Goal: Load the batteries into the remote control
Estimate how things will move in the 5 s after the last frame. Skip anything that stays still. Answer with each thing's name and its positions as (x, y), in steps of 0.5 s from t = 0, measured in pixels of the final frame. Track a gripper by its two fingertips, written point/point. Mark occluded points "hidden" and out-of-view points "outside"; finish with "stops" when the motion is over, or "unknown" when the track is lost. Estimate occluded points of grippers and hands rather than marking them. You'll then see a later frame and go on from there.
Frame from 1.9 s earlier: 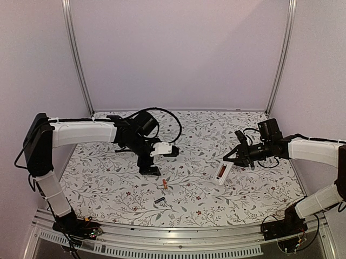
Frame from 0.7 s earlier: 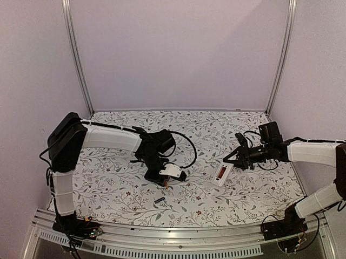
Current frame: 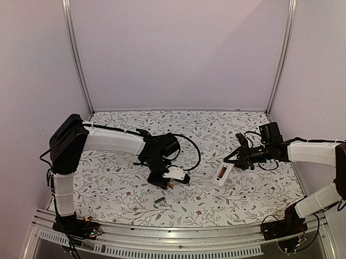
white remote control: (224, 171) (224, 172) (219, 172) (209, 175) (205, 175) (202, 175) (200, 175) stops
orange battery: (169, 185) (172, 181) hidden (191, 172) (198, 179) (196, 179) (195, 177) stops
robot's left gripper: (168, 182)/(165, 190) (172, 182)/(172, 183) (181, 155)/(182, 155) (194, 174)/(195, 175) (201, 178)/(202, 178) (198, 178)/(199, 178) (196, 175)/(197, 176) (195, 173)/(198, 174) (193, 172)/(198, 174) (193, 171)/(200, 173) (173, 152)/(185, 160)
robot's right gripper: (225, 160)/(227, 163) (225, 161)/(226, 164) (220, 162)/(221, 164) (209, 165)/(211, 167) (205, 164)/(206, 167) (203, 163)/(204, 166) stops

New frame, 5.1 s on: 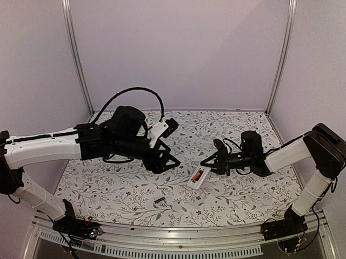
white remote control: (200, 175) (197, 177) (196, 179) (196, 180) (196, 180) (196, 181) (197, 182) (197, 181) (196, 180) (196, 176) (196, 174)
orange battery: (196, 176) (194, 178) (193, 180) (194, 181) (194, 181) (194, 182) (195, 183) hidden hidden hidden hidden
robot's left gripper: (170, 152)/(180, 164) (188, 175)/(187, 184) (190, 180)/(188, 186) (192, 183)/(190, 188) (191, 178)/(188, 188) (194, 181)/(192, 190) (196, 184)/(195, 191) (195, 184)/(195, 187) (195, 183)/(195, 185) (195, 177)/(194, 179) (196, 177)/(195, 178)
robot's right gripper: (202, 164)/(202, 167) (198, 165)/(199, 168) (196, 166)/(197, 169) (196, 167)/(196, 170) (195, 167)/(196, 170) (195, 168)/(196, 171) (196, 169)/(197, 172) (196, 169)/(197, 172) (195, 167)/(196, 170) (194, 162)/(194, 165) (195, 162)/(194, 165)

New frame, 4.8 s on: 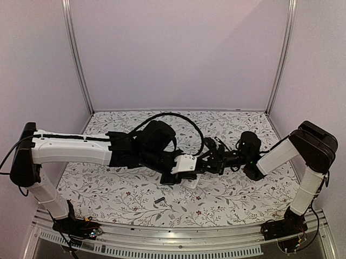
white remote control: (196, 174) (196, 173) (196, 173) (196, 172) (196, 167) (197, 165) (197, 165) (198, 166) (205, 169) (207, 172) (208, 172)
orange battery: hidden hidden (194, 172) (193, 173) (194, 170) (194, 168) (194, 167) (195, 168) (201, 172) (204, 175) (205, 175)
robot's left gripper: (195, 177)/(195, 178) (196, 176)/(195, 178) (198, 172)/(198, 172) (197, 170)/(196, 173) (180, 143)/(188, 163) (184, 164)/(192, 171) (189, 167)/(193, 169) (179, 161)/(193, 171) (152, 178)/(161, 187) (156, 189)/(162, 195) (159, 192)/(163, 197)
robot's right gripper: (194, 162)/(194, 165) (195, 161)/(194, 164) (195, 161)/(195, 164) (194, 162)/(195, 165) (197, 158)/(197, 160) (196, 153)/(197, 155) (196, 154)/(198, 155) (198, 154)/(199, 155) (205, 159)/(206, 160) (208, 161)/(209, 162) (209, 162)/(210, 163)

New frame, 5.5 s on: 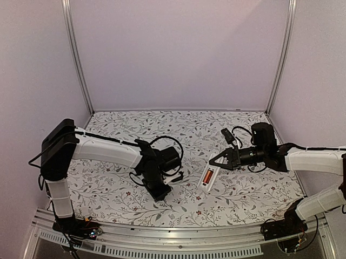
white remote control: (210, 173) (207, 172) (204, 170) (198, 165) (198, 162) (197, 160) (198, 159) (198, 158) (198, 158) (198, 159) (222, 162)
orange battery: (207, 176) (204, 174) (201, 173) (194, 167) (193, 165) (193, 163) (193, 163) hidden hidden (194, 160) (219, 162)
black battery: (159, 200) hidden hidden hidden hidden hidden hidden hidden (206, 171) (225, 201) (247, 200)
robot's left gripper: (161, 198)/(163, 200) (163, 191)/(164, 193) (186, 150)/(187, 151) (201, 158)/(202, 159) (200, 156)/(201, 157) (199, 155)/(201, 157) (197, 159)/(198, 160) (195, 160)/(198, 164) (194, 159)/(201, 167) (192, 155)/(199, 164) (199, 180)/(202, 194)
robot's right gripper: (211, 162)/(212, 163) (211, 161)/(212, 162) (204, 160)/(205, 161) (199, 152)/(199, 154) (198, 149)/(198, 151) (198, 148)/(198, 150) (199, 147)/(199, 149) (199, 146)/(200, 148) (199, 145)/(200, 147) (199, 146)/(199, 149) (222, 145)/(224, 148)

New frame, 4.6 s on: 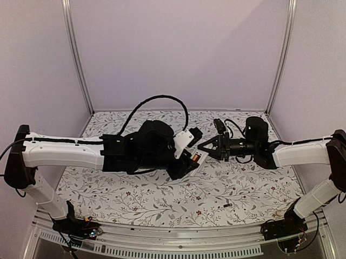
white remote control: (198, 159) (225, 162) (255, 165) (278, 167) (283, 166) (281, 166) (275, 163) (274, 155) (276, 161) (276, 170) (268, 173)
orange battery: (194, 160) (222, 163) hidden hidden hidden hidden hidden hidden hidden hidden hidden
black battery: (228, 205) (250, 199) (264, 192) (272, 186) (277, 183) (279, 181) (277, 183) (271, 187) (269, 189) (269, 189) (267, 194)
robot's left gripper: (190, 156)/(198, 165) (206, 185)/(208, 199) (219, 194)/(219, 207) (217, 191)/(217, 205) (214, 184)/(216, 198) (214, 179)/(216, 193) (211, 182)/(213, 195) (237, 187)/(236, 201) (245, 192)/(244, 205) (241, 195)/(240, 207) (238, 194)/(237, 206)
robot's right gripper: (200, 147)/(200, 149) (227, 146)/(228, 149) (264, 150)/(268, 152) (280, 157)/(285, 157) (280, 157)/(284, 157) (277, 157)/(281, 156) (271, 155)/(276, 155) (272, 134)/(277, 135) (275, 152)/(280, 152) (273, 162)/(277, 162) (267, 165)/(272, 165)

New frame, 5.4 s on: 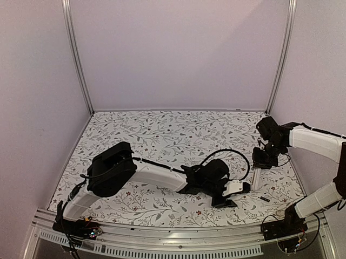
white remote control: (258, 176) (270, 157) (272, 156) (267, 156) (254, 154) (240, 153) (236, 153) (234, 152) (228, 151) (227, 149) (227, 148)
orange battery: hidden (267, 158) (269, 157) (264, 156) (251, 156) (237, 156) (233, 157) (230, 156) (224, 155) (223, 153) (223, 152)
black battery: (265, 199) (262, 208) (261, 210) (240, 206) (211, 203) (192, 203) stops
robot's left gripper: (236, 193)/(236, 206) (255, 199)/(253, 212) (260, 208)/(259, 214) (246, 208)/(245, 210) (197, 198)/(197, 199) (190, 201)/(189, 205) (187, 187)/(183, 204) (186, 128)/(200, 148) (207, 142)/(221, 152) (215, 148)/(224, 155) (218, 152)/(223, 156)
robot's right gripper: (254, 166)/(259, 167) (270, 148)/(274, 150) (272, 146)/(276, 148) (270, 146)/(274, 148) (252, 144)/(255, 146) (237, 145)/(238, 146) (235, 143)/(236, 143) (233, 141)/(234, 141) (226, 141)/(228, 141) (225, 139)/(227, 139) (225, 137)/(226, 138)

